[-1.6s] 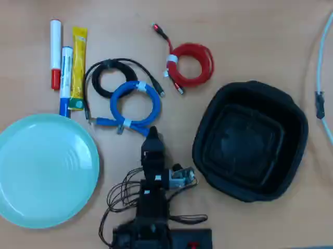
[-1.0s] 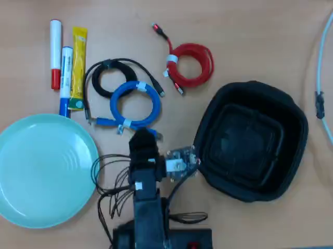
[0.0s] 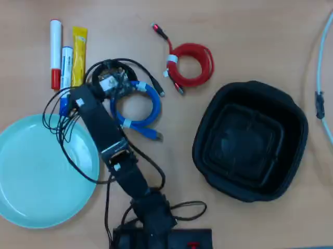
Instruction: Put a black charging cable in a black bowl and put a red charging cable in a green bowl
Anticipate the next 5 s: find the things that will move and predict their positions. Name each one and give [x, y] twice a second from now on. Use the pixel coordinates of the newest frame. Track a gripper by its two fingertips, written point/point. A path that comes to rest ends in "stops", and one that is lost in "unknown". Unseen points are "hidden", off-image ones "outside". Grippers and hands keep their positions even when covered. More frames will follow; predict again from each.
black coiled charging cable: [116, 79] [116, 79] [116, 79] [110, 79] [96, 78] [82, 77] [93, 94] [130, 110] [174, 116] [209, 121] [228, 126]
blue coiled cable: [133, 108] [133, 108] [133, 108] [132, 108] [130, 108] [128, 107] stops
blue-capped white marker: [66, 82] [66, 82] [66, 82] [64, 82] [59, 81] [54, 80] stops
gripper: [95, 89]/[93, 110] [94, 79]/[92, 100] [104, 78]/[101, 98] [106, 85]/[103, 101] [105, 102]/[104, 104] [80, 102]/[81, 104] [79, 99]/[79, 99] [108, 86]/[108, 86] [160, 83]/[160, 83] [228, 108]/[228, 108] [241, 116]/[241, 116]

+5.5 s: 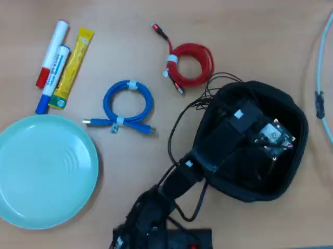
black coiled charging cable: [247, 131] [251, 136] stops
red coiled charging cable: [188, 63] [188, 63] [188, 63] [188, 63] [188, 63] [188, 63] [188, 63] [188, 63] [185, 66] [179, 72] [173, 77]
gripper: [245, 118]/[241, 120] [261, 107]/[238, 117] [180, 64]/[168, 85] [156, 61]/[151, 84] [191, 62]/[177, 80] [177, 68]/[166, 85] [176, 72]/[165, 88] [181, 76]/[167, 91] [172, 87]/[168, 91] [171, 88]/[168, 92] [167, 90]/[165, 93]

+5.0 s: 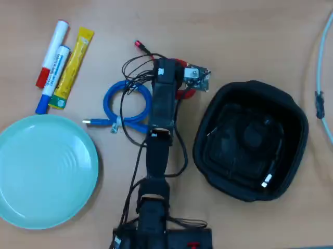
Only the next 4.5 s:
red coiled charging cable: [173, 77] [172, 65] [125, 75] [71, 97] [38, 152] [39, 170] [51, 176] [54, 177] stops
gripper: [167, 90]/[165, 93] [167, 83]/[164, 86] [135, 78]/[134, 82] [82, 113]/[84, 117] [49, 167]/[51, 170] [38, 181]/[42, 185] [36, 164]/[44, 177] [98, 102]/[103, 115] [146, 126]/[148, 139] [156, 144]/[157, 156]

